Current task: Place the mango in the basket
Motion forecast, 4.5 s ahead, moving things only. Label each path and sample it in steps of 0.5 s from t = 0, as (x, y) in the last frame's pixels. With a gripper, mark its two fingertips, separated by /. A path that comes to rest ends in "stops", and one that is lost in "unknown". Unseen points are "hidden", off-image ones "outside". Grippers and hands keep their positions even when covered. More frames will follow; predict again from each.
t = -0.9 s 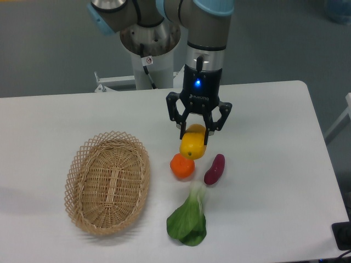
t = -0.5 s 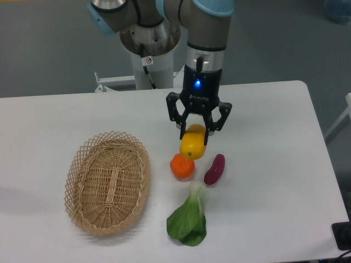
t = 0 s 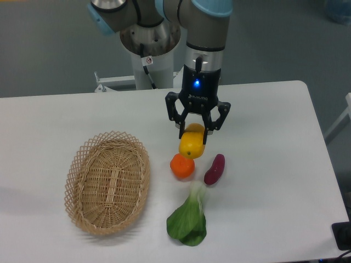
yellow mango: (192, 141) (175, 145) (142, 160) (114, 171) (103, 175) (102, 176) stops
gripper: (202, 143)/(183, 138) (185, 146)/(166, 143) (151, 162)/(134, 159) (123, 173)/(107, 170) (107, 176)/(92, 172) (109, 177)/(86, 171) (120, 180)/(92, 173) (159, 181)/(129, 174) (201, 160)/(171, 149) (225, 135)/(195, 120)

